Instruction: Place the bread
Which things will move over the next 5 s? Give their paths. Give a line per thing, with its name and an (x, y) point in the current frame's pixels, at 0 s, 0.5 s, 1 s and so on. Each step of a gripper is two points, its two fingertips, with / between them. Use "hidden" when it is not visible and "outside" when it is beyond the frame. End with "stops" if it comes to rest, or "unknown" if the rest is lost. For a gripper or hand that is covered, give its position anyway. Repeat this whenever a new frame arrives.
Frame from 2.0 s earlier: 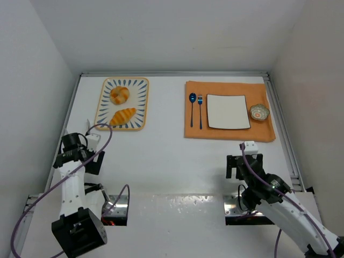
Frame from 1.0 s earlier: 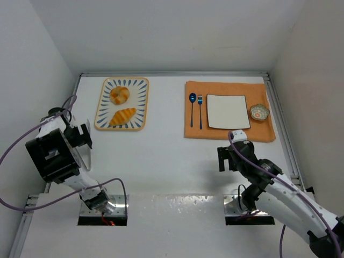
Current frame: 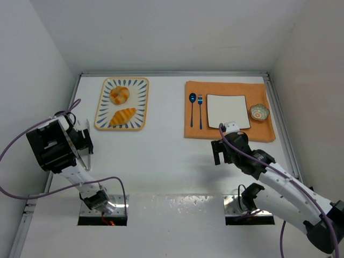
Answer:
metal tongs: (84, 145) (74, 130) (80, 114) (107, 97) (113, 97) (115, 99) (122, 95) (167, 72) (209, 110) (207, 109) (172, 77)
round bread roll: (119, 95) (119, 95) (119, 95) (119, 95) (119, 95) (120, 95) (129, 88) (185, 56) (226, 104) (225, 108) (225, 108)
robot's left gripper: (77, 158)/(92, 152) (75, 150)/(86, 146) (63, 119)/(74, 119) (104, 96)/(113, 100) (105, 100)/(114, 102) (108, 104)/(117, 106) (113, 106)/(114, 107) (161, 81)/(163, 83) (200, 115)/(201, 117) (199, 112)/(203, 118) (169, 80)/(176, 86)
robot's right gripper: (216, 155)/(235, 150) (215, 153)/(234, 148) (214, 151)/(233, 146) (214, 153)/(233, 147) (214, 152)/(232, 146) (214, 152)/(233, 146) (215, 151)/(233, 146) (234, 149)/(255, 152) (243, 154)/(264, 158) (241, 155)/(262, 156) (236, 155)/(257, 156)

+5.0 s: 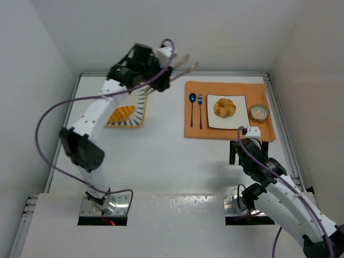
metal tongs: (171, 76) (120, 107) (109, 116) (110, 116) (109, 114) (110, 114) (167, 91) (208, 123) (217, 118) (215, 116) (185, 84)
striped croissant: (121, 114) (121, 114) (122, 114) (122, 114) (121, 114) (123, 115) (184, 91) (222, 127) (231, 120) (229, 123) (228, 122)
robot's left gripper: (162, 80)/(169, 86) (102, 117)/(111, 121) (102, 120)/(110, 124) (101, 122)/(110, 125) (100, 118)/(108, 121) (102, 119)/(106, 121) (153, 88)/(156, 92) (202, 123)/(204, 127) (210, 118)/(211, 122) (208, 117)/(211, 124) (178, 78)/(182, 82)
robot's right gripper: (235, 155)/(256, 156) (227, 157)/(247, 155) (227, 156)/(247, 156) (227, 157)/(246, 156) (226, 156)/(245, 155) (226, 156)/(246, 154) (241, 158)/(261, 163) (246, 161)/(267, 167) (246, 161)/(267, 167) (245, 161)/(266, 166) (241, 156)/(261, 157)

